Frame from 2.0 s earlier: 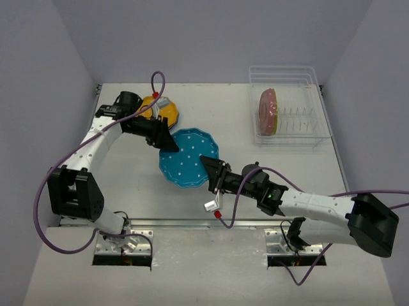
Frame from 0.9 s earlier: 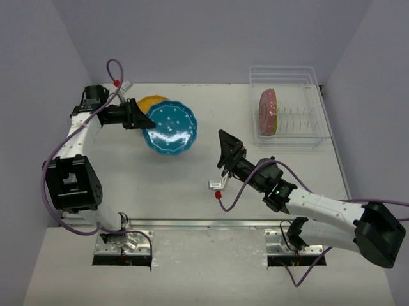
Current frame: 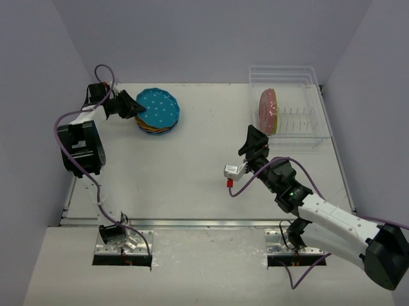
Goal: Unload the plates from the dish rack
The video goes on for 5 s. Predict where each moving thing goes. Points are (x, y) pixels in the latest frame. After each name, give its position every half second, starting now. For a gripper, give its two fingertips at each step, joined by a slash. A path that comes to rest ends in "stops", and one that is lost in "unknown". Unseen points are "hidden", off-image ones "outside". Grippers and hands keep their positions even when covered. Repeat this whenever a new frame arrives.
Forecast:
green dotted plate: (270, 112) (270, 112) (270, 112) (270, 112) (270, 112) (270, 112) (270, 112) (270, 112) (270, 110) (280, 109) (270, 110)
robot's left gripper: (144, 110)/(145, 109) (138, 112)/(142, 109) (119, 106)/(128, 102) (122, 106)/(129, 106) (141, 108)/(150, 110) (143, 112)/(152, 114) stops
robot's right gripper: (247, 142)/(249, 127) (247, 144)/(249, 129) (248, 140)/(251, 123) (275, 99)/(298, 85) (281, 113)/(296, 109) (280, 115)/(293, 112) (278, 118)/(290, 115) (275, 118)/(287, 116) (276, 115)/(288, 114) (289, 114)/(301, 114) (285, 106)/(296, 108)

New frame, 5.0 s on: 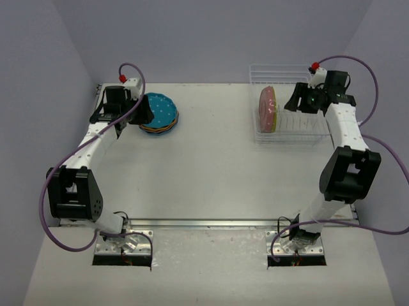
green dotted plate: (270, 110) (270, 110) (270, 110) (270, 110) (270, 110) (270, 109) (270, 108) (272, 107) (271, 105) (274, 102) (274, 100)
robot's right gripper: (285, 106)/(296, 108) (284, 95)/(295, 97) (276, 105)/(284, 106) (277, 126)/(286, 125) (276, 125)/(284, 123) (272, 120)/(281, 119) (273, 116)/(278, 116) (274, 112)/(277, 113) (272, 106)/(275, 107) (277, 99)/(282, 100) (274, 96)/(279, 97)

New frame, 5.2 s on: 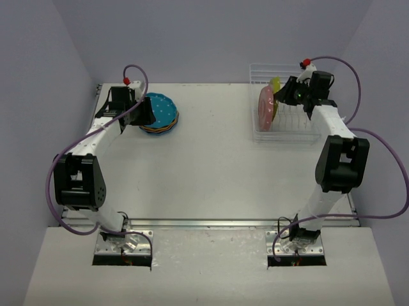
green dotted plate: (273, 99) (275, 107) (281, 109) (280, 109) (279, 108) (279, 107) (280, 107) (283, 99) (276, 82) (242, 100) (213, 140)
robot's left gripper: (146, 119)/(155, 119) (146, 118)/(155, 119) (147, 117)/(155, 117) (147, 117)/(156, 117) (147, 117)/(156, 117) (147, 117)/(156, 118) (142, 118)/(160, 119) (141, 117)/(160, 118) (141, 113)/(160, 114) (156, 106)/(171, 109) (176, 125)/(184, 129)
robot's right gripper: (276, 96)/(279, 97) (279, 115)/(280, 116) (284, 116)/(284, 117) (282, 116)/(286, 118) (278, 113)/(283, 116) (277, 104)/(281, 105) (275, 105)/(278, 106) (280, 93)/(283, 94) (283, 76)/(287, 76) (238, 116)/(240, 111) (219, 156)/(218, 153)

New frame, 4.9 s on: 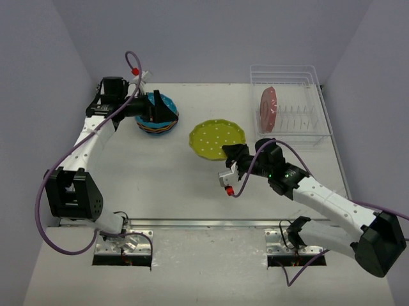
green dotted plate: (217, 140) (203, 142) (190, 135) (158, 108) (153, 104) (153, 105) (154, 108) stops
pink dotted plate: (268, 110) (268, 110) (268, 110) (268, 110) (268, 110) (268, 110) (268, 110) (268, 110) (270, 110) (269, 109) (265, 99)
white wire dish rack: (289, 106) (289, 106) (289, 106) (289, 106) (289, 106) (289, 106) (289, 106) (289, 106) (289, 106) (289, 108) (286, 115)
robot's left gripper: (169, 115)/(179, 119) (190, 141)/(196, 145) (185, 138)/(185, 138) (144, 103)/(146, 102) (143, 108)/(145, 107) (134, 105)/(143, 100) (97, 89)/(121, 88) (121, 110)/(144, 113) stops
robot's right gripper: (223, 152)/(222, 148) (210, 156)/(209, 153) (213, 154)/(210, 145) (223, 135)/(229, 114) (243, 129)/(259, 110) (249, 122)/(269, 105) (273, 107)/(295, 104) (267, 105)/(285, 105) (268, 110)/(274, 109) (266, 110)/(270, 110) (266, 93)/(269, 93)

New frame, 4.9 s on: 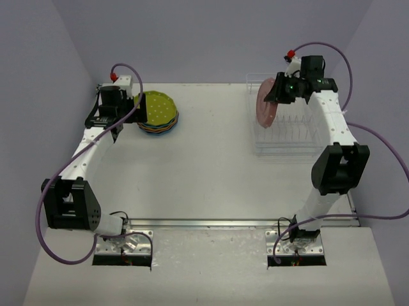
pink dotted plate: (267, 103) (255, 84) (218, 130) (196, 145) (185, 137) (159, 114) (152, 105) (151, 103) (152, 104) stops
robot's left gripper: (122, 111)/(145, 113) (135, 102)/(155, 103) (161, 116)/(171, 119) (175, 142)/(183, 146) (178, 146)/(179, 146) (144, 117)/(145, 116) (135, 107)/(137, 106) (137, 108)/(139, 107) (124, 106)/(137, 99) (105, 100)/(128, 102) (121, 142)/(144, 148)
robot's right gripper: (265, 99)/(268, 100) (259, 89)/(262, 87) (223, 146)/(223, 143) (209, 154)/(208, 152) (209, 155)/(207, 152) (212, 142)/(209, 132) (223, 140)/(224, 123) (226, 141)/(227, 122) (235, 125)/(245, 102) (271, 135)/(294, 127) (279, 151)/(303, 149)

